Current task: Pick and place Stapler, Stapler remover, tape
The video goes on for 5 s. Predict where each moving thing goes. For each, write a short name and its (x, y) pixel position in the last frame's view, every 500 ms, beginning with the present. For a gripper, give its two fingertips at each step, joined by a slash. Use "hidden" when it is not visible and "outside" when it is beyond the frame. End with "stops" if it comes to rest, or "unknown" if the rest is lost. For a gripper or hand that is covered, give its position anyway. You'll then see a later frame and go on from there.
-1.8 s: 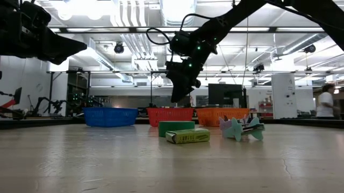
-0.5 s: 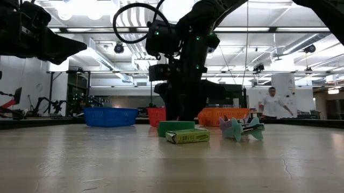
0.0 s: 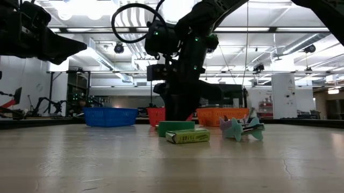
small green staple box: (168, 129) (163, 116) (159, 94) (162, 98) hidden hidden hidden hidden hidden hidden hidden
robot's right gripper: (173, 131)/(169, 129) (166, 118)/(163, 115) (160, 95)/(160, 93) (165, 102)/(166, 100) (165, 104)/(167, 102) (159, 88)/(160, 89) (164, 75)/(159, 80) (195, 101)/(185, 104) (191, 122)/(180, 123) (192, 140)/(183, 141) (187, 139)/(182, 139)

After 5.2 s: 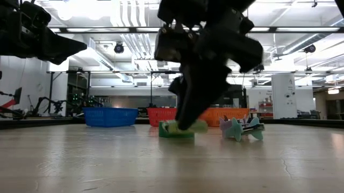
green tape roll: (176, 129) (176, 129) (176, 129) (176, 129) (176, 129) (176, 129) (176, 129) (177, 129) (179, 120) (183, 105) (189, 91)
robot's right gripper: (182, 128)/(178, 129) (163, 93)/(160, 95) (157, 85)/(158, 84) (164, 99)/(166, 98) (164, 102)/(168, 101) (162, 95)/(162, 99) (171, 106)/(169, 107) (173, 124)/(171, 123) (179, 129)/(177, 129) (178, 110)/(177, 110) (190, 90)/(191, 90)

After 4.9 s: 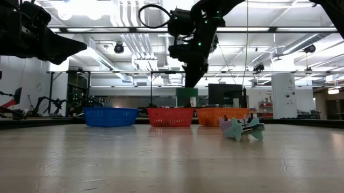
black staple remover: hidden hidden hidden hidden hidden hidden hidden hidden hidden (226, 127) (214, 118)
robot's right gripper: (187, 93)/(187, 93) (207, 97)/(209, 97) (215, 110)/(217, 109) (213, 109)/(218, 108) (202, 88)/(209, 89) (220, 86)/(227, 88) (245, 108)/(252, 108) (252, 122)/(260, 121) (242, 123)/(248, 123) (239, 123)/(239, 123) (220, 116)/(220, 116)

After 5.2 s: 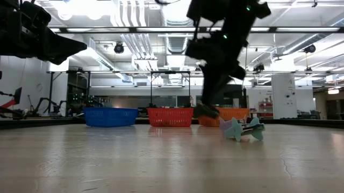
black staple remover: (206, 112) (157, 64) (144, 52) (138, 45) (125, 43) (123, 40) (122, 38) (122, 37) (123, 39) (116, 57) (110, 79)
robot's left gripper: (83, 51)/(81, 50) (84, 45)/(83, 44) (85, 42)/(84, 40) (86, 43)/(84, 40) (96, 45)/(91, 40) (105, 41)/(101, 37) (113, 35)/(110, 31) (114, 35)/(112, 33) (113, 32)/(113, 32) (111, 53)/(111, 53) (105, 69)/(105, 69)
robot's right gripper: (205, 102)/(205, 102) (161, 56)/(161, 56) (150, 44)/(150, 44) (144, 36)/(144, 36) (132, 34)/(132, 34) (129, 30)/(130, 30) (129, 30)/(129, 30) (129, 30)/(129, 30) (130, 33)/(131, 33) (133, 34)/(141, 38) (141, 49)/(149, 54)

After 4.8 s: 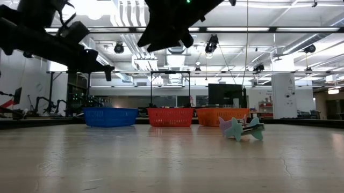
black staple remover: (106, 71) (114, 91) (119, 103) hidden hidden hidden hidden hidden hidden hidden hidden
pink staple remover: (233, 125) (233, 125) (233, 125) (233, 125) (233, 125) (233, 125) (233, 125) (241, 122) (220, 106) (168, 58) (154, 46)
robot's left gripper: (101, 62)/(101, 62) (108, 81)/(108, 81) (110, 99)/(112, 99) (116, 84)/(119, 84) (136, 60)/(136, 57) (138, 54)/(138, 51) (137, 55)/(137, 52) (137, 55)/(138, 52) (136, 57)/(136, 54) (133, 51)/(130, 49) (142, 59)/(141, 59)
robot's right gripper: (139, 45)/(147, 50) (143, 54)/(151, 58) (143, 54)/(150, 58) (150, 64)/(158, 67) (213, 98)/(214, 101) (251, 105)/(241, 105) (250, 116)/(240, 115) (255, 124)/(251, 124) (237, 113)/(237, 113) (175, 62)/(175, 62) (160, 51)/(160, 51)

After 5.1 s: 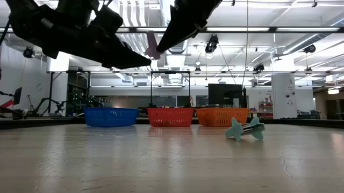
pink staple remover: (153, 46) (154, 48) (154, 48) (154, 48) (154, 47) (140, 61) (118, 75) (112, 97) hidden hidden hidden
robot's left gripper: (146, 59)/(145, 59) (148, 56)/(147, 56) (147, 54)/(146, 54) (147, 53)/(147, 53) (147, 52)/(147, 52) (140, 63)/(140, 63) (106, 70)/(106, 70) (102, 90)/(102, 91) (105, 95)/(106, 95) (132, 64)/(132, 62) (134, 45)/(133, 43)
robot's right gripper: (160, 51)/(160, 51) (161, 53)/(161, 53) (161, 53)/(161, 53) (160, 53)/(160, 53) (160, 53)/(160, 53) (160, 51)/(165, 55) (164, 55)/(170, 59) (167, 59)/(173, 63) (176, 74)/(182, 77) (203, 95)/(208, 97) (242, 104)/(250, 108)

